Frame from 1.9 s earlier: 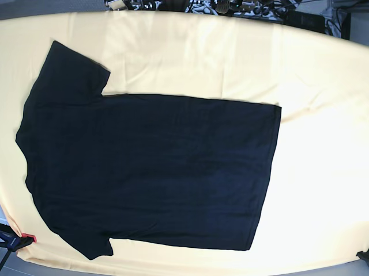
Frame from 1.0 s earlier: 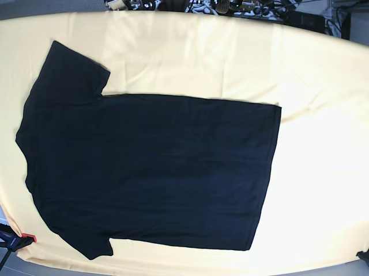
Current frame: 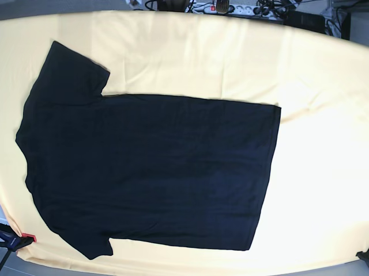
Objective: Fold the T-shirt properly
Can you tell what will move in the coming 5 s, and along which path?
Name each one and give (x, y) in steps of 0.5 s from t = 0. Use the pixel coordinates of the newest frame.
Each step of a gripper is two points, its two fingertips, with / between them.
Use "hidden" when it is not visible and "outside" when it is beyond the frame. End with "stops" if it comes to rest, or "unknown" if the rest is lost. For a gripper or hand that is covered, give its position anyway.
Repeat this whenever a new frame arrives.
black T-shirt: (138, 162) (138, 162) (138, 162) (138, 162) (138, 162) (137, 163) (137, 164) (139, 164) (141, 147) (143, 130) (144, 135)
robot's left gripper: outside outside (267, 25)/(266, 25) (279, 88)/(276, 82) (262, 112)/(257, 89) (247, 135)/(246, 120) (249, 128)/(248, 127) (246, 112)/(247, 111) (260, 71)/(260, 69) (264, 72)/(264, 71) (249, 112)/(249, 111)
robot's right gripper: outside outside (60, 21)/(59, 21) (83, 78)/(82, 78) (82, 69)/(81, 70) (85, 59)/(76, 66) (82, 54)/(67, 65) (64, 76)/(62, 78) (55, 34)/(53, 35) (50, 29)/(48, 30) (54, 98)/(52, 100)

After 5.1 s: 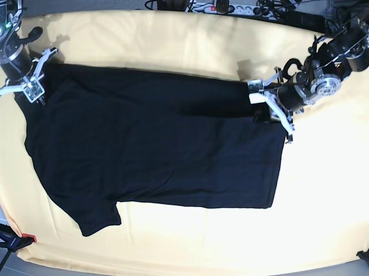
black T-shirt: (145, 137) (145, 141) (145, 142) (145, 144) (145, 146) (146, 146) (145, 150) (146, 157) (145, 160) (144, 156) (146, 143)
robot's left gripper: (248, 123)/(248, 122) (244, 141)/(244, 140) (250, 114)/(251, 95) (256, 104)/(256, 86) (252, 122)/(252, 117) (257, 130)/(256, 129) (265, 144)/(264, 143) (270, 155)/(269, 154) (278, 167)/(273, 161) (275, 156)/(275, 155) (274, 109)/(274, 108)
robot's right gripper: (50, 103)/(48, 105) (54, 129)/(52, 130) (70, 92)/(52, 111) (65, 81)/(47, 99) (50, 96)/(49, 97) (50, 101)/(49, 101) (51, 97)/(51, 97) (46, 106)/(45, 106) (42, 109)/(41, 110) (41, 104)/(40, 105) (43, 58)/(42, 59)

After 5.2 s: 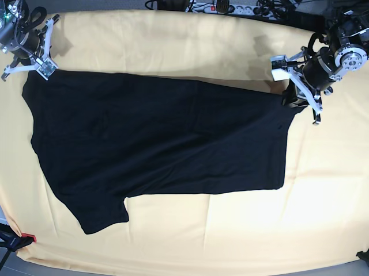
black T-shirt: (148, 137) (148, 137) (148, 138) (150, 131) (153, 111) (152, 102) (151, 98) (152, 95) stops
robot's left gripper: (277, 107)/(277, 106) (277, 107)/(277, 106) (278, 111)/(278, 110) (276, 97)/(276, 96) (281, 65)/(281, 64) (281, 57)/(282, 56) (281, 55)/(281, 54) (294, 97)/(292, 74) (325, 155)/(311, 138) (329, 155)/(316, 158) (275, 158)/(263, 160)
robot's right gripper: (52, 61)/(51, 62) (62, 67)/(48, 80) (51, 89)/(50, 89) (50, 65)/(48, 66) (35, 47)/(34, 49) (37, 42)/(36, 43) (38, 29)/(37, 31) (35, 30)/(17, 46) (18, 80)/outside (20, 87)/outside (20, 87)/outside

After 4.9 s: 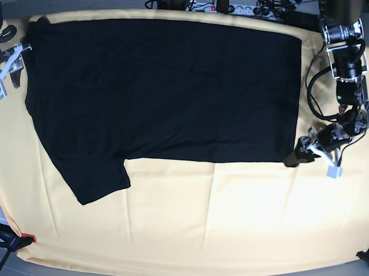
black T-shirt: (153, 94) (153, 94) (153, 94) (153, 94) (155, 97) (161, 118) (159, 120) (157, 114) (156, 105) (155, 101) (152, 97)
robot's left gripper: (296, 158)/(284, 162) (271, 160)/(270, 160) (272, 161)/(271, 161) (271, 161)/(270, 161) (271, 162)/(271, 162) (276, 196)/(275, 196) (271, 196)/(271, 196) (272, 174)/(271, 174) (283, 165)/(282, 164) (296, 144)/(296, 144) (283, 127)/(283, 127)
robot's right gripper: (20, 87)/outside (16, 111)/outside (35, 147)/(17, 150) (60, 162)/(46, 159) (70, 165)/(68, 165) (64, 194)/(63, 194) (69, 191)/(67, 191) (60, 157)/(59, 158) (51, 151)/(49, 152) (52, 148)/(50, 149) (50, 147)/(49, 148)

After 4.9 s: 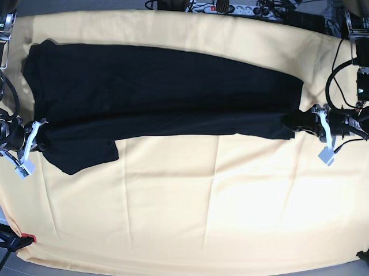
robot's left gripper: (283, 127)/(282, 126) (287, 129)/(278, 123) (278, 119)/(269, 113) (278, 117)/(269, 112) (277, 116)/(268, 110) (277, 116)/(268, 109) (289, 119)/(280, 112) (321, 131)/(311, 125) (336, 116)/(327, 116) (301, 111)/(293, 111) (269, 104)/(265, 103)
robot's right gripper: (50, 147)/(49, 148) (56, 158)/(39, 168) (67, 160)/(50, 161) (82, 162)/(81, 162) (93, 139)/(92, 140) (86, 84)/(85, 85) (78, 81)/(65, 97) (59, 121)/(44, 134) (70, 98)/(70, 99) (70, 94)/(69, 94) (70, 94)/(69, 94)

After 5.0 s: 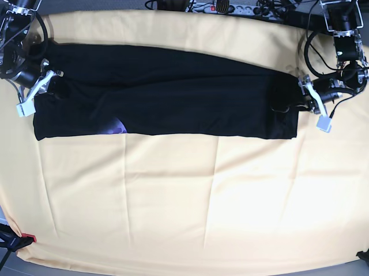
black T-shirt: (158, 94) (167, 94) (197, 94) (180, 93) (164, 92) (161, 92) (161, 92) (161, 92) (161, 91) (133, 96) (158, 97)
robot's left gripper: (269, 104)/(265, 103) (288, 109)/(287, 109) (323, 113)/(322, 113) (295, 115)/(294, 114) (229, 105)/(228, 103) (225, 112)/(217, 98) (247, 107)/(246, 106) (260, 109)/(260, 108) stops
robot's right gripper: (70, 94)/(69, 94) (54, 113)/(46, 116) (35, 104)/(27, 107) (78, 95)/(71, 98) (84, 92)/(76, 96) (83, 93)/(76, 97) (65, 92)/(48, 95) (86, 96)/(76, 95) (98, 93)/(96, 93) (53, 113)/(50, 115) (131, 116)/(131, 116)

